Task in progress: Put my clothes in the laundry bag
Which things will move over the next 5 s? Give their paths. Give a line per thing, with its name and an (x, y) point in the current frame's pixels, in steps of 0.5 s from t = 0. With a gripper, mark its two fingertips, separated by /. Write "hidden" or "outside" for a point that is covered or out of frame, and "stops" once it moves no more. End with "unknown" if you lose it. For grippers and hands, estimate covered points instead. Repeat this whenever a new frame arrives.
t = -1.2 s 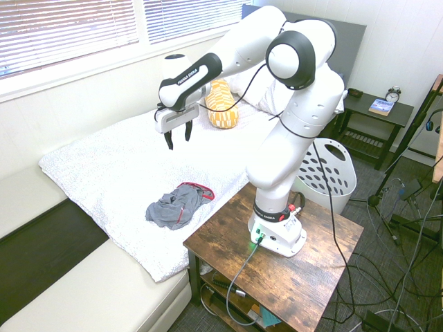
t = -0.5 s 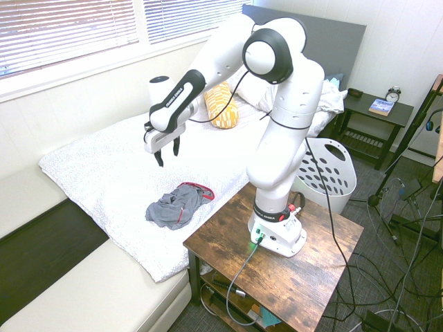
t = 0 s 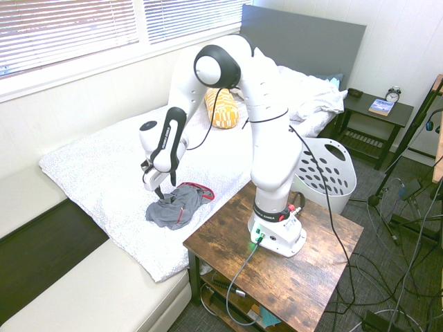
gray garment with red trim: (179, 205) (180, 205) (181, 205) (182, 205) (183, 195) (184, 186) (189, 161) (226, 112) (285, 116) (314, 145) (318, 168)
robot gripper: (163, 199)/(174, 186) (167, 204)/(177, 191) (170, 209)/(180, 195) (173, 212)/(182, 199) (175, 195)/(182, 185) (178, 178)/(183, 172) (185, 145)/(188, 142) (222, 88)/(225, 85) (279, 93)/(282, 91) (305, 124)/(312, 122) (306, 147)/(319, 145)

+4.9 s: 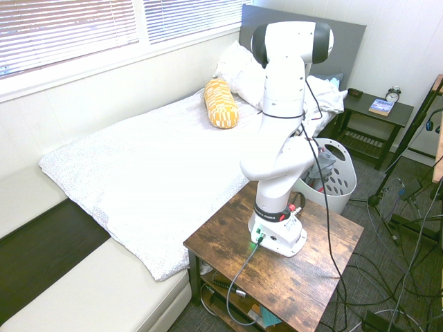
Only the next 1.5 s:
robot gripper: (307, 146)/(318, 144) (304, 149)/(320, 147) (274, 138)/(291, 134) (197, 127)/(212, 119)

